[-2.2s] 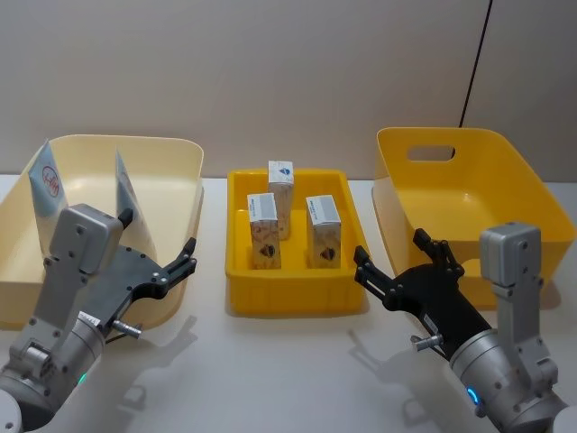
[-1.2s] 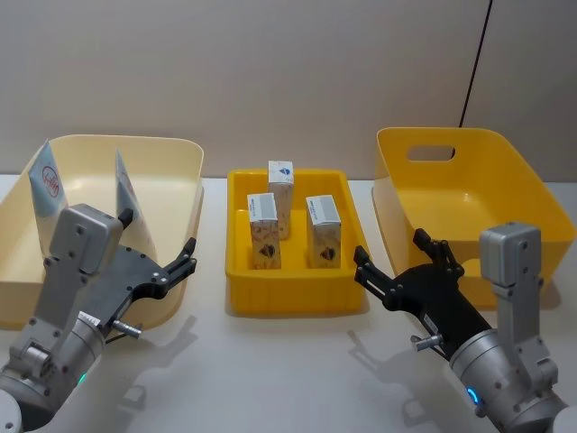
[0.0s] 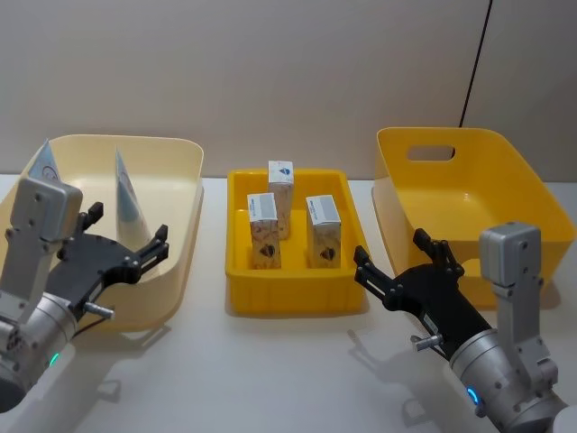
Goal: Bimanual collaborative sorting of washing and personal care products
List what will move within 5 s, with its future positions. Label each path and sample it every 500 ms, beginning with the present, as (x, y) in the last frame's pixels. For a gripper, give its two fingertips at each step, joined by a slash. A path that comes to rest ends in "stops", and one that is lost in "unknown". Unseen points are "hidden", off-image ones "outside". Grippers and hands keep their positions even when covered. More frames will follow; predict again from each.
blue and white cleanser tube: (134, 226) (134, 226) (134, 226) (134, 226) (134, 226) (136, 223) (139, 221) (143, 218) (145, 212) (144, 196) (124, 141)
robot's left gripper: (95, 201)/(157, 225) (86, 196)/(149, 212) (87, 199)/(148, 212) (82, 203)/(143, 214) (87, 200)/(145, 207) (101, 187)/(159, 190) (113, 183)/(158, 185) (124, 183)/(148, 183) (130, 183)/(144, 183) (129, 168)/(143, 168) (106, 109)/(120, 110)

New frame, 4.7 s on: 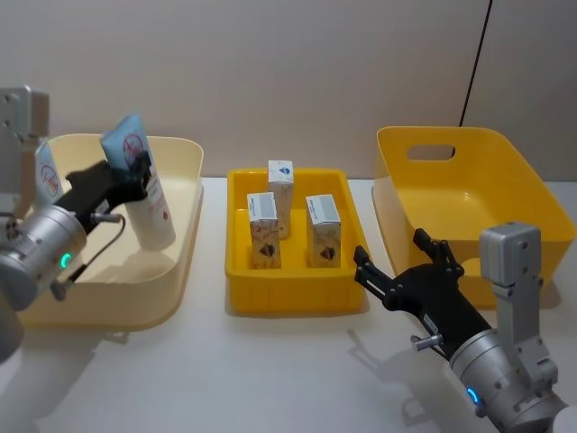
blue and white cleanser tube: (140, 183) (114, 113) (119, 83) (162, 94) (215, 133) (283, 207) (316, 241) (307, 213) (300, 209) (293, 206) (293, 205)
robot's left gripper: (123, 151)/(137, 151) (96, 81)/(110, 82) (103, 47)/(117, 49) (150, 55)/(162, 58) (210, 91)/(219, 96) (283, 162)/(290, 171) (323, 201)/(331, 211) (311, 175)/(319, 184) (301, 168)/(309, 177) (297, 166)/(305, 175) (297, 166)/(304, 175)
robot's right gripper: (358, 251)/(416, 232) (358, 251)/(416, 232) (358, 251)/(416, 232) (358, 251)/(416, 232) (358, 251)/(416, 232) (358, 251)/(416, 232) (358, 251)/(416, 232) (358, 251)/(416, 232) (358, 250)/(416, 232) (369, 249)/(425, 226) (400, 266)/(451, 237)

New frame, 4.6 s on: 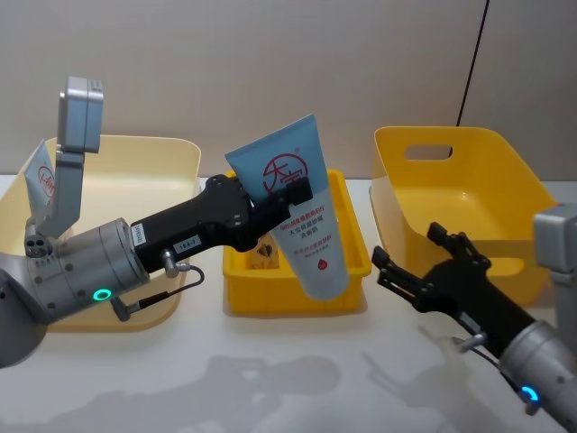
robot's left gripper: (297, 166)/(305, 175) (296, 166)/(304, 175) (296, 166)/(304, 175) (296, 166)/(304, 175) (296, 166)/(304, 175) (296, 166)/(304, 175) (296, 166)/(304, 175) (296, 166)/(304, 175) (296, 166)/(304, 175) (295, 159)/(314, 181) (287, 153)/(319, 190)
robot's right gripper: (377, 252)/(432, 227) (400, 269)/(450, 238) (373, 266)/(419, 230) (339, 263)/(381, 221) (310, 264)/(349, 216) (284, 265)/(317, 212) (261, 260)/(292, 207) (254, 252)/(277, 211) (253, 247)/(273, 213) (254, 244)/(271, 214) (255, 242)/(270, 217)

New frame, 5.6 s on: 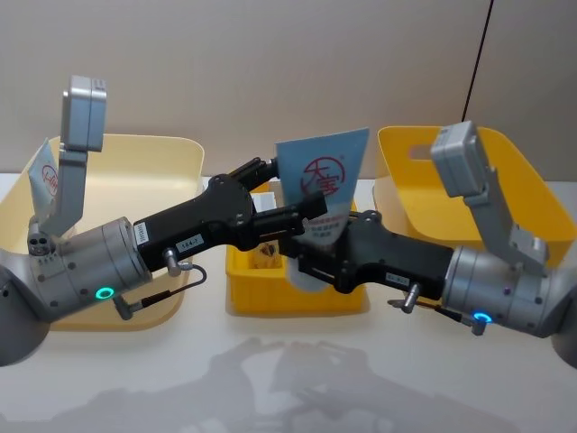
blue and white cleanser tube: (316, 203) (361, 197) (401, 189) (441, 176) (493, 152) (537, 126) (537, 136) (526, 166) (503, 213) (478, 234) (475, 233)
robot's right gripper: (280, 241)/(295, 218) (319, 230)/(337, 210) (360, 217)/(382, 201) (404, 201)/(429, 189) (461, 172)/(490, 163) (507, 140)/(539, 134) (509, 155)/(539, 150) (499, 177)/(527, 173) (483, 185)/(534, 180) (477, 188)/(537, 183) (475, 184)/(536, 178)

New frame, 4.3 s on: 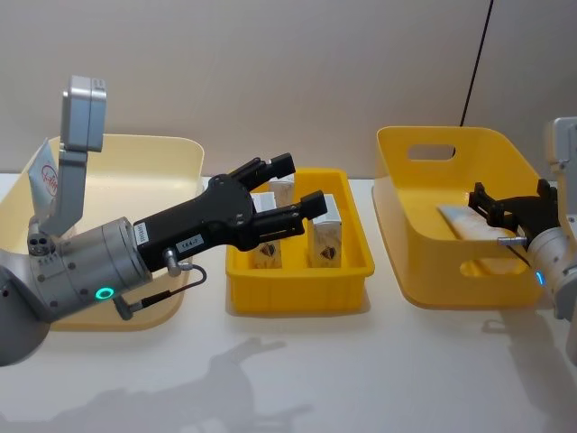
robot's left gripper: (287, 152)/(318, 190) (287, 152)/(318, 190) (287, 152)/(318, 190) (270, 166)/(308, 202) (237, 185)/(283, 218) (202, 197)/(252, 229) (161, 204)/(217, 235) (127, 207)/(188, 236) stops
robot's right gripper: (477, 188)/(538, 182) (476, 186)/(537, 181) (475, 180)/(536, 174) (441, 197)/(501, 188) (386, 230)/(444, 216) (358, 251)/(416, 232) (357, 251)/(414, 233) (344, 244)/(401, 229) (332, 233)/(388, 219) (317, 231)/(373, 216) (304, 230)/(358, 217)

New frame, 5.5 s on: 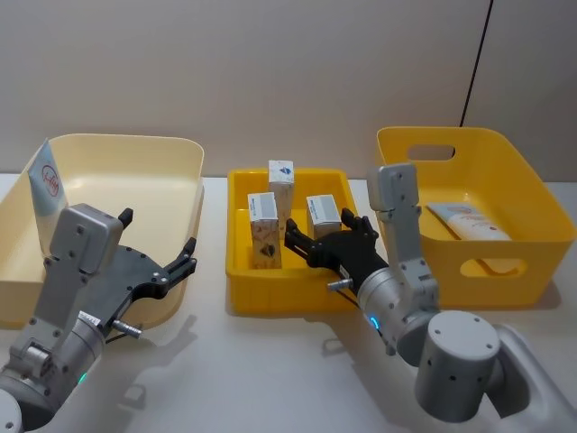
small patterned carton: (324, 232) (324, 232) (324, 232) (324, 232) (323, 231) (323, 225) (325, 207) (339, 167) (384, 135) (457, 136) (504, 158)
robot's right gripper: (289, 224)/(342, 212) (290, 217)/(344, 206) (296, 216)/(351, 206) (294, 218)/(348, 209) (303, 217)/(336, 211) (308, 216)/(331, 212) (311, 190)/(336, 186) (322, 146)/(347, 142) (371, 107)/(399, 105) (450, 103)/(480, 102) (496, 136)/(525, 136)

